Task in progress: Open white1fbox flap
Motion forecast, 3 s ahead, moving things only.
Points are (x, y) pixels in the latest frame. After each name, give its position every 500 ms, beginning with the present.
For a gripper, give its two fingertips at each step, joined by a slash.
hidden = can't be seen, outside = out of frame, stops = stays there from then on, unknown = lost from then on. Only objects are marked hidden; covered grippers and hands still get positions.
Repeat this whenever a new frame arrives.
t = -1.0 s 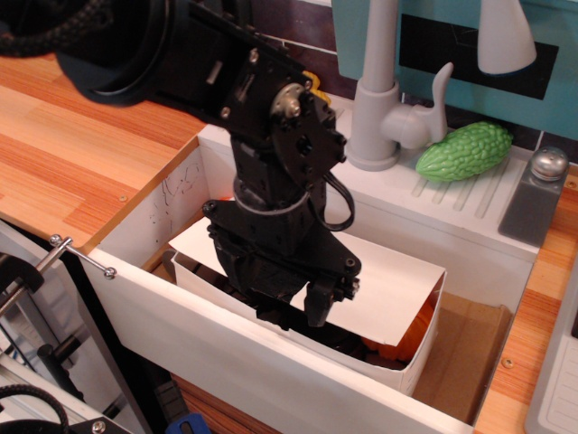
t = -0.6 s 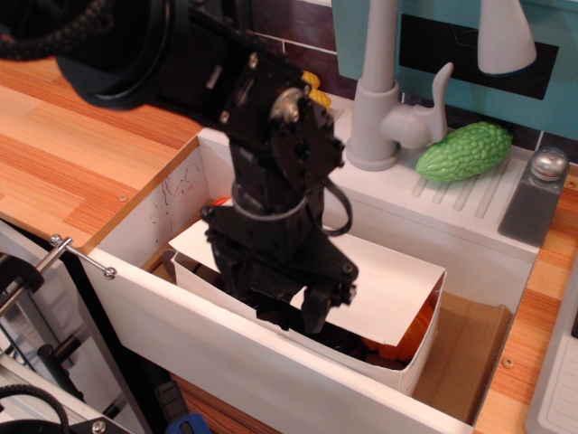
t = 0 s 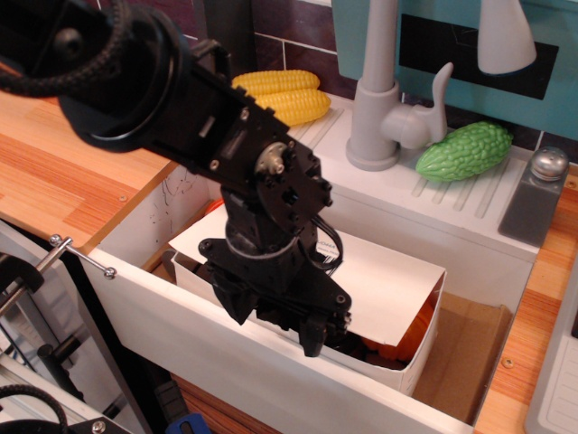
white cardboard box flap: (312, 269) (312, 269) (312, 269) (314, 253) (318, 226) (328, 187) (354, 175)
black robot gripper: (241, 324)/(312, 356) (242, 327)/(309, 357) (242, 330)/(306, 358) (243, 299)/(306, 329) (244, 252)/(305, 285) (267, 183)/(330, 213) (305, 131)/(368, 157)

